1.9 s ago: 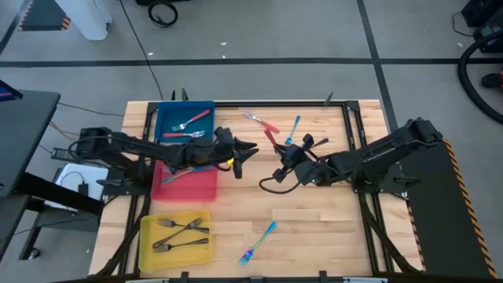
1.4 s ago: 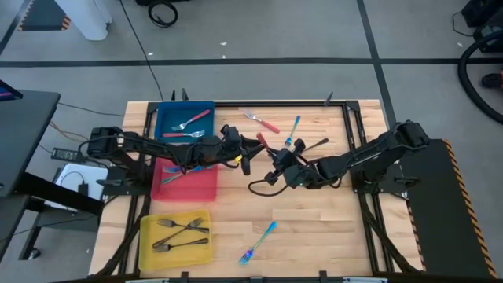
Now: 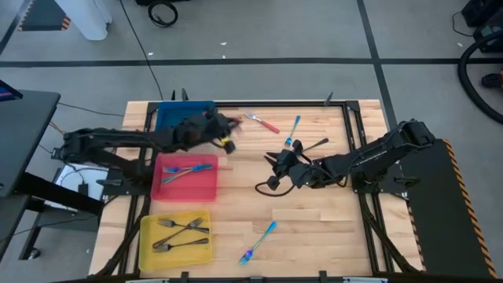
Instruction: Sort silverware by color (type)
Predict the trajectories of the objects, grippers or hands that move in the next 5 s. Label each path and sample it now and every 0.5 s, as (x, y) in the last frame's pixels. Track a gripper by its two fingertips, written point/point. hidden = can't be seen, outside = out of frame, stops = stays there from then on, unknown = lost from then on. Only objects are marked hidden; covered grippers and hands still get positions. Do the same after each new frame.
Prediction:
pink-handled fork: (229, 127) (208, 124) (191, 122) (191, 124) (192, 124) hidden (192, 124) stops
robot's left gripper: (242, 121)/(243, 123) (197, 104)/(198, 105) (192, 112)/(194, 114) (193, 111)/(196, 116) (199, 112)/(203, 117) (227, 136)/(229, 143) (239, 167)/(239, 175) (240, 173)/(239, 181) stops
robot's right gripper: (264, 156)/(267, 153) (264, 160)/(266, 157) (265, 161)/(267, 158) (266, 161)/(268, 157) (267, 144)/(269, 141) (278, 127)/(281, 126) (289, 120)/(292, 120) (294, 121)/(297, 121) (281, 123)/(284, 123) (287, 132)/(290, 132) (289, 135)/(292, 135)

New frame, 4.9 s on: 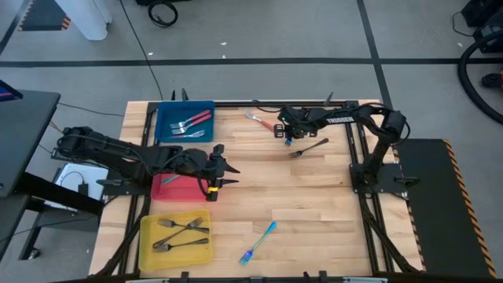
iridescent blue fork: (292, 131) (292, 131) (292, 131) (291, 130) (291, 130) (290, 130) (289, 130) (288, 131) (283, 140) (272, 155) (267, 161)
robot's left gripper: (240, 173)/(239, 181) (239, 173)/(239, 181) (239, 173)/(239, 181) (239, 173)/(239, 181) (239, 173)/(239, 181) (239, 173)/(238, 182) (239, 174)/(238, 182) (240, 173)/(240, 181) (253, 165)/(253, 172) (265, 157)/(266, 164) (266, 157)/(267, 164)
robot's right gripper: (288, 134)/(291, 134) (291, 133)/(294, 133) (291, 133)/(294, 133) (289, 132)/(292, 133) (289, 131)/(292, 132) (291, 133)/(292, 133) (291, 130)/(291, 130) (287, 132)/(287, 132) (287, 147)/(288, 146) (273, 158)/(273, 158) (268, 165)/(268, 165)

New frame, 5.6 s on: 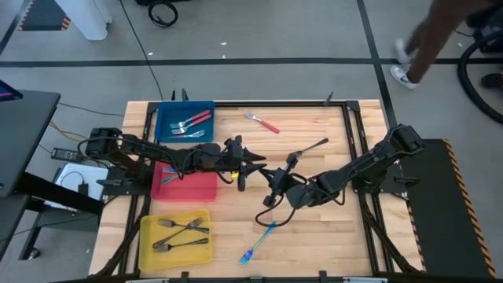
iridescent blue fork: (261, 168) hidden (229, 171) (229, 171) (229, 171) (229, 171) (229, 171) (229, 171) (229, 171) (229, 171) hidden
robot's left gripper: (266, 158)/(266, 163) (266, 161)/(266, 161) (262, 162)/(262, 162) (252, 168)/(252, 169) (238, 171)/(240, 174) (234, 171)/(236, 174) (237, 169)/(239, 172) (240, 151)/(241, 155) (241, 137)/(242, 142) (232, 134)/(234, 139) (231, 131)/(233, 136)
robot's right gripper: (260, 170)/(260, 170) (260, 171)/(260, 170) (261, 174)/(263, 171) (262, 172)/(264, 168) (262, 172)/(264, 168) (262, 172)/(264, 168) (260, 175)/(262, 171) (247, 170)/(247, 166) (228, 166)/(228, 163) (222, 177)/(222, 174) (233, 173)/(234, 170)

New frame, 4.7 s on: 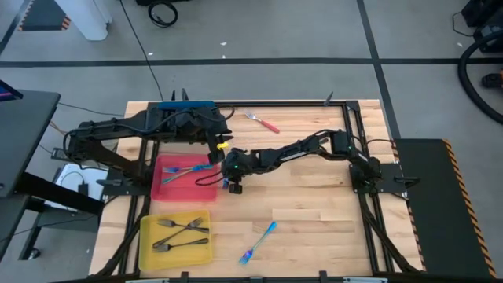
iridescent blue fork: (229, 171) hidden hidden (251, 171) stops
robot's right gripper: (224, 175)/(225, 172) (239, 176)/(239, 173) (245, 174)/(246, 171) (250, 166)/(252, 163) (252, 168)/(253, 166) stops

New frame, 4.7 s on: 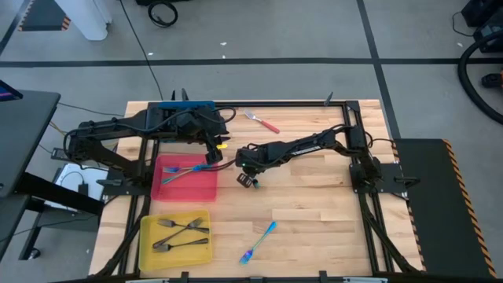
iridescent blue fork: (249, 172) (249, 172) (249, 172) (250, 176) (250, 177) (252, 173) (257, 167) (265, 159) (278, 147) (281, 144) (271, 153)
robot's left gripper: (229, 133)/(230, 137) (229, 133)/(230, 137) (229, 133)/(230, 137) (228, 133)/(230, 137) (228, 133)/(230, 137) (230, 135)/(231, 139) (231, 136)/(232, 140) (226, 132)/(227, 136) (228, 130)/(229, 134) (248, 148)/(249, 152) (248, 160)/(249, 165)
robot's right gripper: (246, 171)/(248, 168) (248, 170)/(250, 168) (248, 171)/(250, 168) (251, 173)/(253, 169) (247, 173)/(250, 168) (248, 176)/(252, 171) (252, 173)/(253, 173) (259, 163)/(259, 163) (282, 143)/(282, 143) (287, 147)/(287, 146) (274, 158)/(274, 157)

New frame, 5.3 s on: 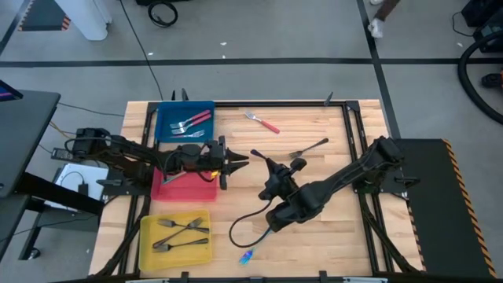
iridescent blue fork: (265, 159) (259, 163) (254, 167) (249, 168) (244, 170) (232, 172) (208, 173) (184, 174) (176, 177) (179, 180) (184, 182)
iridescent blue fork: (183, 174) (183, 174) (183, 174) (183, 174) (183, 174) (183, 174) (183, 174) (183, 174) (183, 175) (182, 179) (182, 184)
robot's left gripper: (249, 158)/(249, 162) (249, 161)/(249, 165) (249, 161)/(249, 165) (249, 162)/(249, 164) (249, 162)/(249, 163) (223, 167)/(223, 167) (192, 168)/(192, 169) (191, 170)/(191, 170) (180, 173)/(180, 173) (174, 172)/(175, 173) (184, 171)/(186, 176)
robot's right gripper: (268, 159)/(268, 159) (263, 163)/(264, 162) (256, 167)/(257, 166) (253, 169)/(253, 168) (250, 172)/(251, 171) (255, 174)/(255, 173) (259, 171)/(260, 170) (260, 171)/(261, 170) (260, 169)/(261, 167) stops

